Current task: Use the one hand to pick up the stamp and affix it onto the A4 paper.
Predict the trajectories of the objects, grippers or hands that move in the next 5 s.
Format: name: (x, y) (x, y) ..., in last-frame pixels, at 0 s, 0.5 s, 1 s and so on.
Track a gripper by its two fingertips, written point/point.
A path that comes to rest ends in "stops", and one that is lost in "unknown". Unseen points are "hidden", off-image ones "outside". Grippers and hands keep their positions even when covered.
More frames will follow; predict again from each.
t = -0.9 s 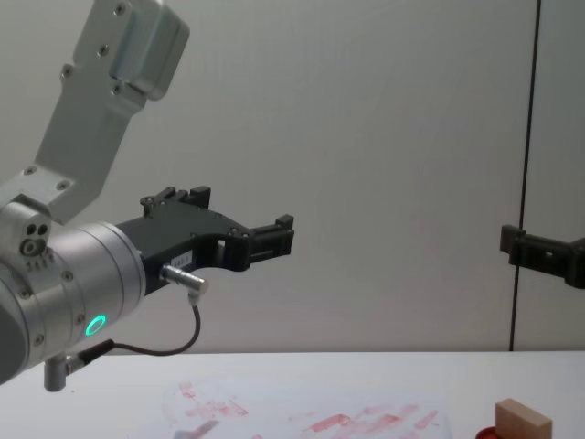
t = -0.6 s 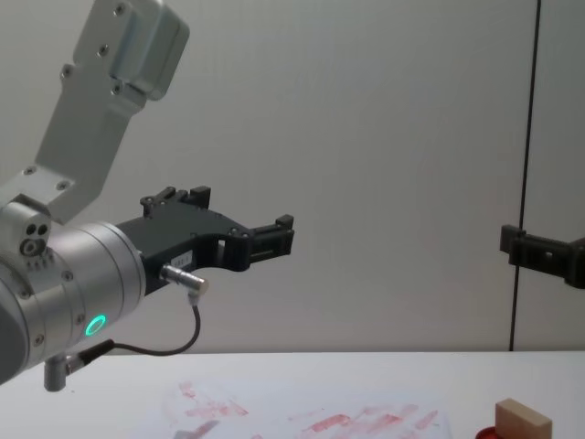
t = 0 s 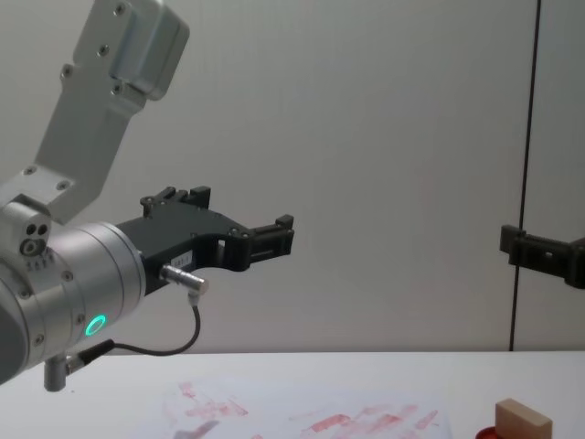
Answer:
wooden block stamp: (523, 429) (523, 429) (523, 429) (523, 429) (523, 429) (523, 429) (523, 429) (511, 431) (499, 422) (454, 369) (375, 356)
robot's right gripper: (508, 227)/outside (517, 243)/outside (545, 316)/outside (537, 378)/outside (510, 403)/(582, 379) (483, 416)/(551, 390) (464, 425)/(523, 400) (473, 420)/(502, 407) (477, 413)/(493, 406) (436, 351)/(451, 344) (348, 331)/(363, 324)

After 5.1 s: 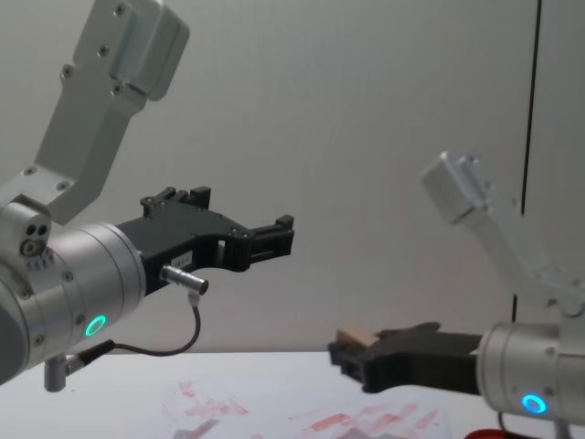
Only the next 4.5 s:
wooden block stamp: (358, 356) (329, 421) hidden hidden (332, 378) (414, 330) (500, 353) (520, 378) (518, 400) (506, 424)
robot's right gripper: (335, 339)/(350, 332) (305, 410)/(320, 402) outside outside (308, 369)/(322, 363) (395, 311)/(409, 307) (476, 339)/(490, 334) (496, 368)/(511, 363) (493, 390)/(507, 384) (468, 393)/(488, 384)

